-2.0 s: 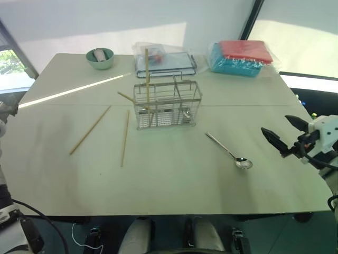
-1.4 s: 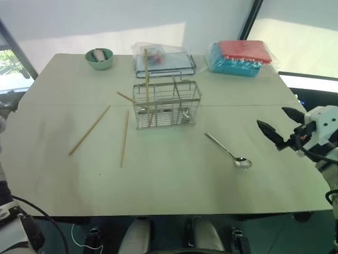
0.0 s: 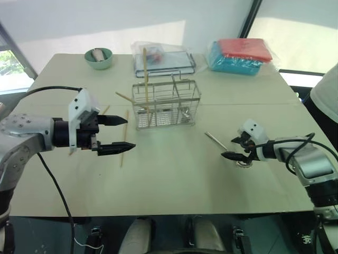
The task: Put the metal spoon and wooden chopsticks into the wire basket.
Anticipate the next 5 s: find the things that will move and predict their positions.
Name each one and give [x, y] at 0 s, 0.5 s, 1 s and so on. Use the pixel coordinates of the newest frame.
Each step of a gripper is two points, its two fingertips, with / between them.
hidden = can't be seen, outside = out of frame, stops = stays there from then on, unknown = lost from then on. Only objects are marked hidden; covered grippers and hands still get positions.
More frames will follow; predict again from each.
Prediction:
metal spoon: [231, 152] [228, 149] [244, 97] [183, 53] [172, 62] [177, 103] [177, 103] [179, 103] [182, 103] stops
wooden chopstick: [90, 130] [90, 130] [90, 130] [85, 132] [85, 132] [85, 132] [85, 132] [87, 131] [90, 130] [92, 129] [70, 87]
left gripper: [128, 122]/[136, 145] [127, 116]/[135, 139] [124, 106]/[134, 128] [119, 99]/[134, 119] [113, 97]/[128, 117] [112, 94]/[128, 113] [84, 83]/[104, 95] [85, 98]/[99, 106] [94, 116]/[102, 121] [99, 123]/[100, 124] [72, 81]/[73, 83]
right gripper: [221, 154]/[231, 141] [222, 148]/[224, 146] [241, 99]/[243, 97] [181, 57]/[184, 56] [168, 65]/[172, 63] [176, 58]/[197, 57] [204, 71]/[223, 49] [212, 110]/[224, 84] [216, 134]/[226, 107] [217, 144]/[227, 117] [219, 141]/[229, 115]

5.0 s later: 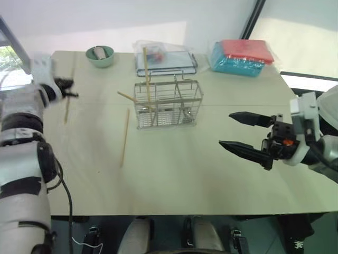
wooden chopstick: [70, 87] [98, 15] [133, 41] [148, 68] [152, 74] stops
wooden chopstick: [126, 138] [126, 138] [127, 137] [128, 137] [128, 137] [128, 137] [128, 137] [128, 137] [124, 131] [103, 100] [82, 37]
wooden chopstick: [136, 102] [136, 102] [141, 98] [146, 92] stops
left gripper: [72, 81]/[73, 83] [92, 0]/[95, 2] [122, 19]/[133, 20] [133, 42]/[153, 43] [116, 39]/[140, 37] [104, 48]/[120, 52] [115, 96]/[125, 103] [123, 116]/[131, 122] [125, 117]/[127, 119] [101, 88]/[104, 90] [74, 22]/[77, 24]
right gripper: [219, 141]/[229, 115] [214, 141]/[224, 116] [217, 136]/[228, 114] [221, 132]/[234, 110] [218, 129]/[231, 108] [217, 128]/[229, 108] [215, 132]/[227, 111] [217, 140]/[228, 117] [216, 141]/[228, 119] [217, 140]/[229, 118] [217, 139]/[230, 117]

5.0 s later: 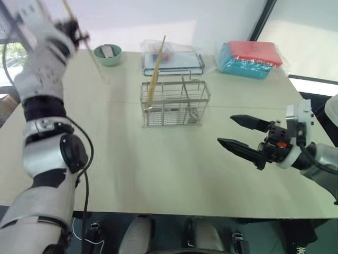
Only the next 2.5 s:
wooden chopstick: [82, 37] [124, 30] [157, 37] [154, 55] [158, 89] [156, 90]
left gripper: [74, 22]/[77, 24] [119, 10]/[121, 11] [158, 9]/[161, 11] [156, 41]/[158, 43] [142, 31]/[165, 37] [105, 76]/[121, 97]
right gripper: [217, 139]/[230, 117] [218, 140]/[232, 120] [219, 140]/[234, 121] [220, 135]/[235, 115] [221, 133]/[236, 113] [222, 128]/[235, 107]

